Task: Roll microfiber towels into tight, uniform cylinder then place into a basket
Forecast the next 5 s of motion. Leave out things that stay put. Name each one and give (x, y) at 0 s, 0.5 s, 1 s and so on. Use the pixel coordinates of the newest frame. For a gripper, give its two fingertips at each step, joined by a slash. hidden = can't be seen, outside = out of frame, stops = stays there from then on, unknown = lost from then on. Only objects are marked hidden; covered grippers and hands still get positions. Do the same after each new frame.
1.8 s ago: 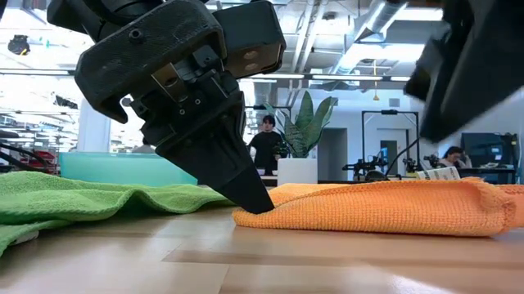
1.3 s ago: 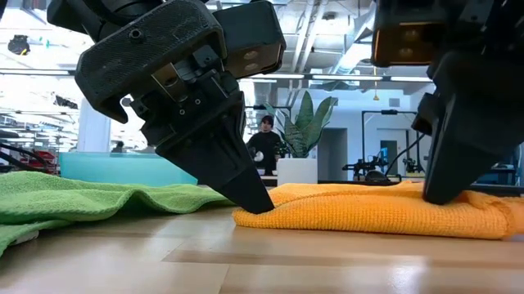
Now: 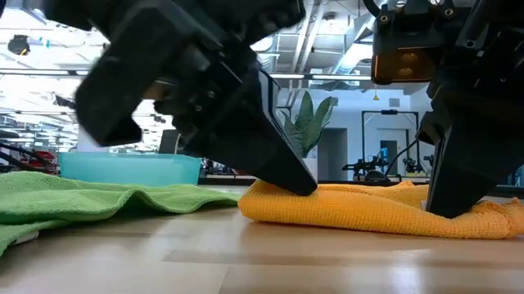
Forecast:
orange microfiber towel: (385, 209) (386, 209) (383, 204) (383, 204) (383, 204) (378, 204) (374, 203) (370, 203) (371, 204) (371, 204) (374, 208)
robot's left gripper: (321, 186)/(321, 187) (296, 220)/(296, 221) (293, 226)/(294, 226) (293, 226)/(294, 227) (294, 227)/(295, 227) (294, 227)/(295, 227) (296, 191)/(295, 193) (298, 140)/(295, 150) (306, 201)/(306, 227) (299, 175)/(294, 198) (289, 186)/(280, 212)
robot's right gripper: (453, 235)/(451, 235) (467, 242)/(461, 241) (466, 126)/(449, 143) (515, 63)/(480, 74) (483, 161)/(446, 150) (483, 240)/(432, 210) (445, 238)/(432, 227) (441, 238)/(436, 234) stops

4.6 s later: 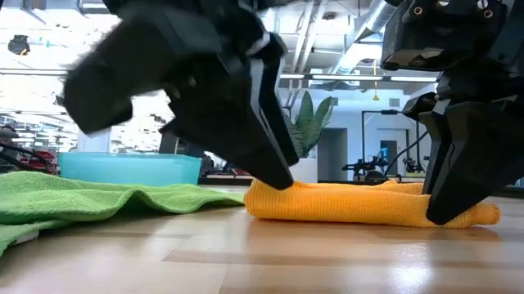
orange microfiber towel: (371, 203) (375, 209) (378, 215) (377, 217) (372, 225) (373, 224) (373, 221) (373, 219) (373, 216) (376, 216) (379, 216)
robot's left gripper: (300, 162)/(294, 183) (291, 198)/(284, 223) (280, 235)/(280, 238) (212, 261)/(211, 261) (214, 261)/(212, 259) (225, 261)/(219, 257) (214, 202)/(196, 196) (312, 88)/(308, 84) (312, 196)/(312, 197) (284, 243)/(284, 244) (281, 248)/(281, 248)
robot's right gripper: (442, 239)/(437, 235) (443, 239)/(437, 236) (494, 220)/(491, 220) outside outside (522, 240)/(521, 242) (498, 242)/(497, 243) (491, 242)/(490, 244) (493, 243)/(492, 244) (506, 240)/(501, 247) outside

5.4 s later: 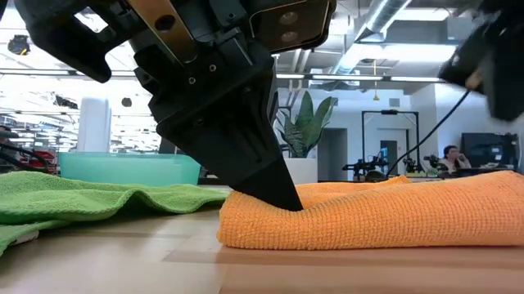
orange microfiber towel: (382, 213) (382, 213) (379, 215) (376, 215) (373, 212) (370, 210) (372, 210) (376, 213) (366, 202) (358, 213) (360, 217)
robot's left gripper: (281, 248)/(281, 248) (285, 246)/(285, 247) (286, 246)/(286, 246) (287, 243)/(287, 248) (281, 201)/(276, 209) (303, 172)/(289, 190) (297, 230)/(289, 251) (276, 243)/(276, 244) (240, 226)/(238, 222) (219, 244)/(217, 239) (208, 256)/(196, 245)
robot's right gripper: outside/(509, 119) outside/(479, 124) outside/(463, 197) (511, 275)/(460, 248) (499, 275)/(480, 265) (498, 275)/(481, 266) (498, 275)/(482, 265) outside/(516, 271) outside outside outside

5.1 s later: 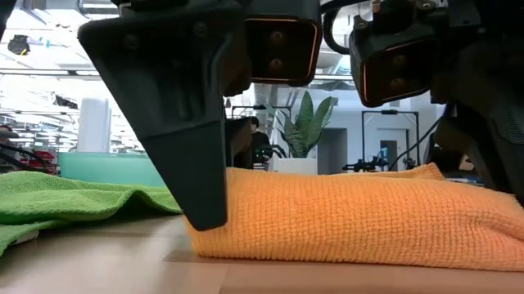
orange microfiber towel: (360, 217) (368, 218) (377, 218) (386, 218) (396, 217) (396, 217) (399, 211) (400, 209) stops
robot's left gripper: (211, 256)/(198, 243) (200, 218)/(175, 198) (296, 115)/(270, 80) (325, 191)/(326, 190) (307, 235)/(311, 239) (284, 264)/(288, 269) (277, 270)/(281, 274) (282, 269)/(288, 272) (284, 268)/(291, 270) (286, 268)/(293, 270) (318, 230)/(324, 232)
robot's right gripper: outside outside outside outside outside outside outside outside outside (520, 234)/(516, 233) outside

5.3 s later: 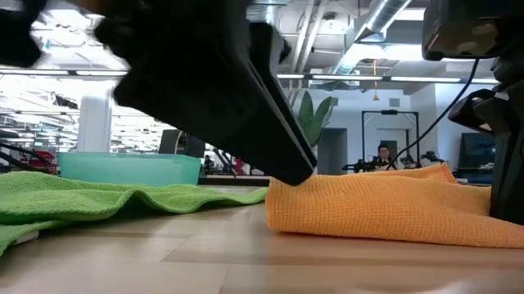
robot's left gripper: (323, 167)/(319, 176) (339, 174)/(335, 190) (314, 222)/(316, 245) (308, 246)/(309, 249) (312, 255)/(313, 256) (312, 255)/(315, 254) (313, 254)/(315, 254) (312, 255)/(315, 254) (312, 255)/(315, 254) (312, 256)/(314, 255) (298, 230)/(300, 230)
robot's right gripper: outside outside outside outside outside outside outside outside/(517, 167) outside/(516, 218) outside outside

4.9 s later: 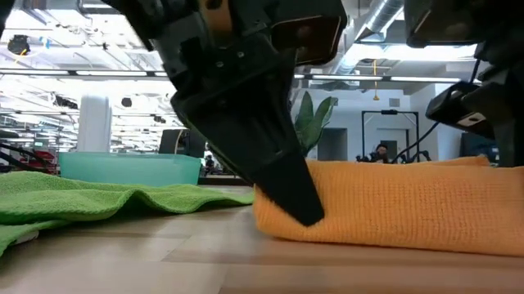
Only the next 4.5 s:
orange microfiber towel: (398, 205) (399, 200) (399, 195) (399, 198) (398, 203) (421, 196) (423, 201) (424, 207) (426, 211) (427, 210)
robot's left gripper: (301, 230)/(303, 230) (294, 215)/(295, 216) (299, 210)/(301, 209) (306, 207)/(309, 205) (297, 214)/(300, 213) (269, 224)/(271, 227) (335, 83)/(337, 79) (379, 172)/(379, 173) (349, 225)/(349, 225) (330, 243)/(330, 243)

